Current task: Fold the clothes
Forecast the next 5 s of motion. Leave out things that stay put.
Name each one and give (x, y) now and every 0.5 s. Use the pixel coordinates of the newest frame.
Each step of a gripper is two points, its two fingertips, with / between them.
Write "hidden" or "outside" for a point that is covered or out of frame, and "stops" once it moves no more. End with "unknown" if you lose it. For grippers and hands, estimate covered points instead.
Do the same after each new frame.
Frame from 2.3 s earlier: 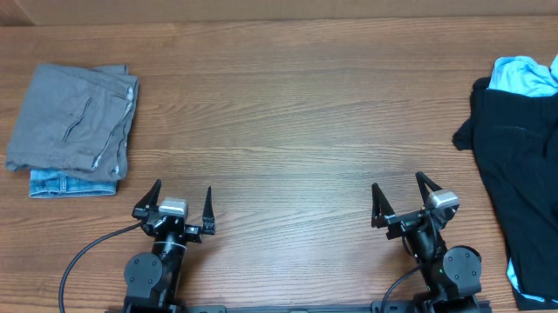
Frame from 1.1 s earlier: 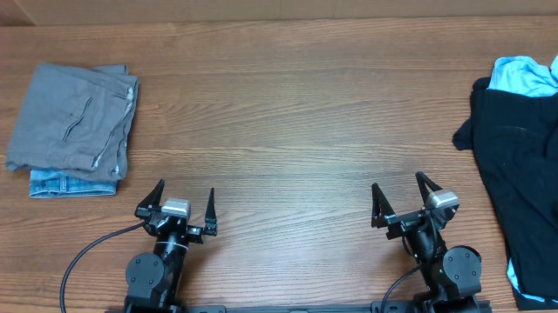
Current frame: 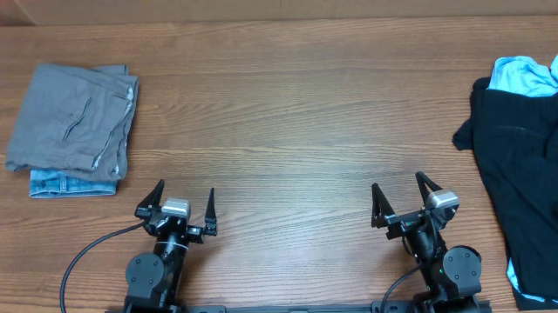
robot's right gripper: (376, 180)/(418, 172) (376, 180)/(418, 172) (376, 180)/(418, 172) (376, 180)/(418, 172) (376, 180)/(418, 172) (378, 179)/(420, 171) (460, 189)/(517, 190) (506, 101)/outside (492, 79)/(544, 100) (497, 75)/(534, 92) (486, 86)/(513, 99)

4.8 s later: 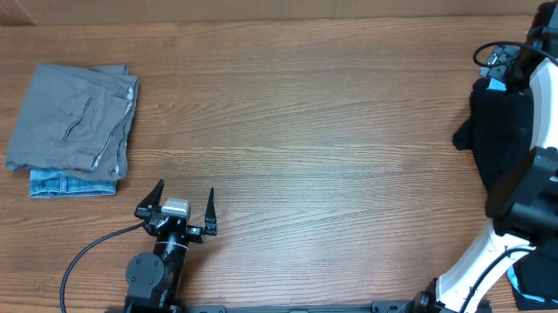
black shorts: (525, 170) (525, 170) (525, 170) (525, 170) (525, 170) (525, 170) (538, 164) (496, 146) (413, 122) (355, 128) (343, 129)
robot's right gripper: (493, 77)/(527, 94) (472, 94)/(498, 106) (470, 98)/(492, 108) (471, 100)/(491, 109) (473, 104)/(490, 111) (478, 108)/(482, 110) (554, 66)/(555, 66) outside (450, 15)/(450, 15) (334, 39)/(334, 39) (334, 54)/(334, 54)

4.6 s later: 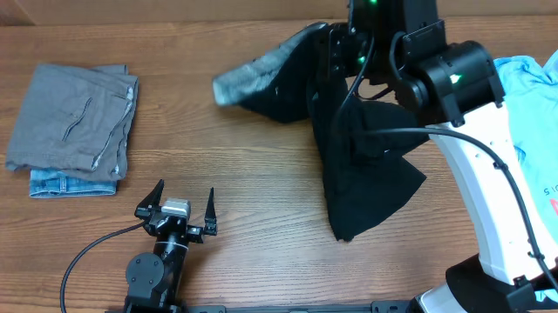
black shorts: (344, 130) (342, 129) (340, 127) (337, 126) (326, 136) (306, 159) (295, 171) (292, 173) (291, 172) (292, 175) (284, 179)
robot's left gripper: (162, 182)/(210, 188) (168, 179)/(217, 191) (165, 125)/(216, 134) (207, 130)/(227, 131) (212, 121)/(212, 121) (185, 100)/(185, 100) (168, 99)/(169, 99) (169, 101)/(169, 101) (169, 105)/(169, 105) (175, 109)/(175, 109) (208, 122)/(208, 122)
robot's right gripper: (331, 44)/(331, 44) (335, 51)/(335, 51) (341, 48)/(341, 48) (359, 50)/(359, 50) (371, 67)/(371, 67) (378, 112)/(378, 112) (368, 151)/(374, 151) (363, 162)/(382, 165) (346, 154)/(377, 164) (337, 116)/(361, 127) (328, 105)/(351, 111)

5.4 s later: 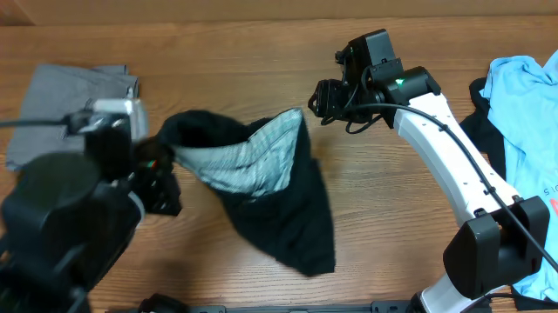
black shorts: (263, 181) (252, 192) (240, 203) (236, 207) (239, 203) (252, 184) (283, 149) (308, 142) (312, 154) (320, 154) (333, 155)
robot's left gripper: (170, 135)/(170, 135) (170, 140)/(170, 140) (174, 141)/(174, 141) (175, 143)/(175, 143) (175, 143)/(175, 143) (174, 143)/(174, 143) (158, 112)/(158, 112) (168, 76)/(168, 76) (114, 89)/(114, 89) (124, 69)/(124, 69) (133, 119)/(133, 119)
robot's right gripper: (316, 104)/(338, 107) (299, 111)/(319, 114) (277, 133)/(299, 131) (260, 146)/(282, 141) (273, 148)/(289, 144) (315, 124)/(315, 124) (394, 107)/(394, 107) (493, 79)/(493, 79) (538, 91)/(538, 91) (550, 84)/(550, 84) (556, 120)/(556, 120)

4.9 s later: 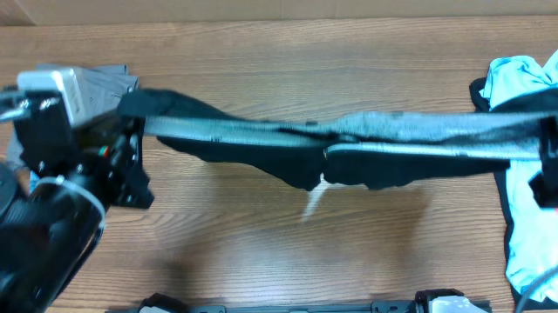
black shorts: (331, 142) (337, 199) (344, 215) (345, 207) (334, 196) (322, 152) (320, 131) (322, 129) stops
robot's left gripper: (135, 108)/(135, 108) (129, 158)/(129, 158) (149, 164)/(149, 164) (157, 174)/(157, 174) (145, 151)/(145, 151) (204, 57)/(208, 56) (152, 70)/(193, 55) (177, 87)/(177, 87) (216, 125)/(216, 125) (235, 139)/(235, 139) (236, 155)/(236, 155)
robot's right gripper: (551, 110)/(552, 110) outside outside outside (523, 136)/(523, 136) (430, 34)/(430, 34) (390, 3)/(435, 11) (405, 83)/(409, 84) (400, 139)/(400, 139) (411, 156)/(411, 156) (425, 146)/(425, 146)

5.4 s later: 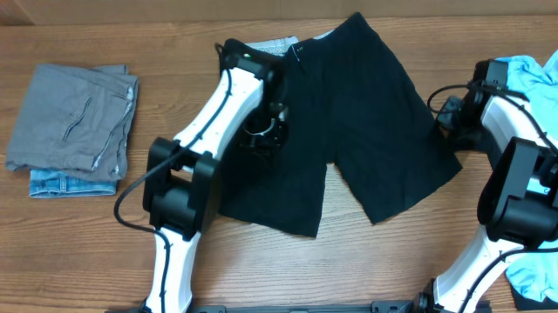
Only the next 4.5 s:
black shorts: (324, 129) (324, 129) (324, 129) (324, 129) (347, 129) (364, 129) (364, 129) (364, 129) (343, 130) (307, 136)
robot's left gripper: (270, 162)/(270, 162) (267, 121)/(267, 121) (261, 111)/(261, 111) (258, 105)/(258, 105) (251, 76)/(253, 76) (242, 67)/(264, 77) (240, 58)/(262, 69) (249, 68)/(263, 76) (238, 77)/(238, 77) (179, 114)/(179, 114)
robot's right gripper: (450, 125)/(450, 125) (421, 105)/(421, 105) (393, 151)/(393, 151) (405, 140)/(405, 140) (448, 119)/(448, 119) (395, 113)/(408, 118) (372, 123)/(384, 127) (372, 126)/(385, 130) (375, 130)/(386, 133) (374, 150)/(386, 154)

